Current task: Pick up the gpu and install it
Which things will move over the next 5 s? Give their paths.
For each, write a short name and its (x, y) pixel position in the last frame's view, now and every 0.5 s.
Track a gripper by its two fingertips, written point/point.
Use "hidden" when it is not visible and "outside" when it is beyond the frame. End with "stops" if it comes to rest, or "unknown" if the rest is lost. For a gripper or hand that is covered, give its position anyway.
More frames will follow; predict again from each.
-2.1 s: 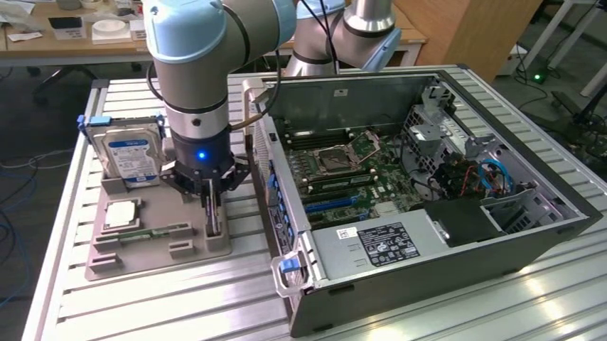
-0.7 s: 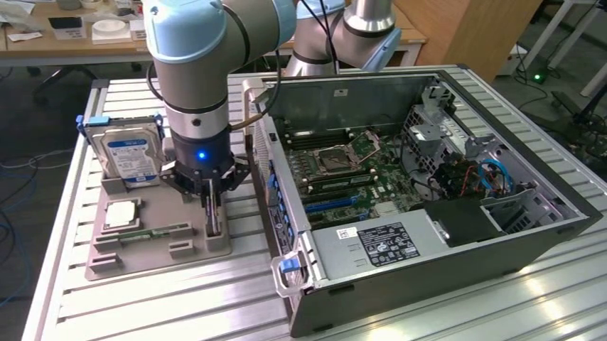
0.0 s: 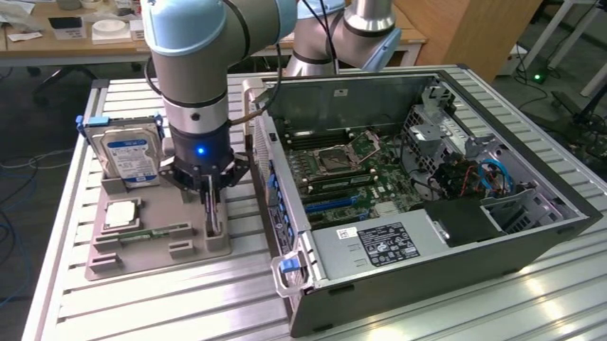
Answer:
graphics card: (211, 200) (208, 193) (206, 187) (205, 184) (204, 179) (203, 171) (201, 157) (198, 144) (196, 131) (194, 119) (192, 107)
gripper: (216, 199)/(205, 200) (215, 192)/(203, 193) (213, 184)/(201, 184) (212, 181)/(200, 182) (211, 176)/(199, 177) (210, 168)/(198, 169) (208, 152)/(194, 153) (206, 140)/(192, 141) (204, 128)/(190, 128) (202, 114)/(187, 115) (201, 107)/(186, 108)

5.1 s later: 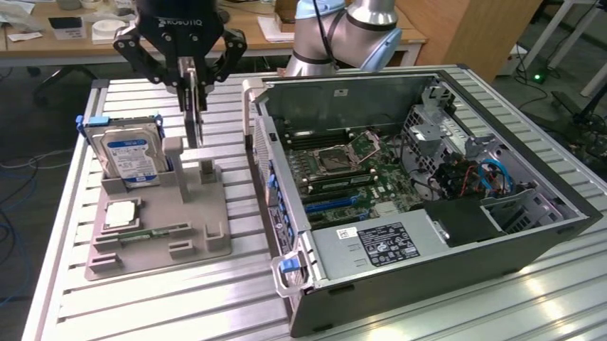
graphics card: (192, 105) (198, 104) (206, 103) (216, 102) (229, 102) (239, 101) (248, 100) (257, 99) (267, 99) (277, 98) (287, 97)
gripper: (201, 107)/(186, 108) (205, 107)/(190, 107) (214, 106)/(199, 107) (224, 105)/(209, 106) (233, 104)/(219, 105) (242, 104)/(228, 104) (251, 103)/(236, 103) (259, 102)/(245, 103) (268, 101)/(254, 102) (276, 101)/(263, 101) (285, 100)/(272, 100)

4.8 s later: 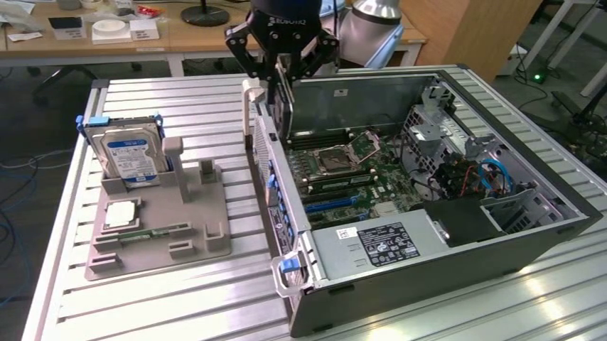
graphics card: (283, 98) (293, 97) (303, 96) (314, 96) (327, 94) (340, 93) (354, 92) (363, 92) (372, 91) (380, 91) (391, 90)
gripper: (282, 100)/(269, 101) (291, 100)/(278, 100) (301, 99)/(288, 99) (311, 98)/(298, 98) (322, 97)/(310, 97) (335, 96)/(323, 97) (349, 95)/(337, 96) (358, 95)/(346, 95) (363, 95)/(352, 95) (374, 94)/(363, 94) (387, 93)/(376, 94)

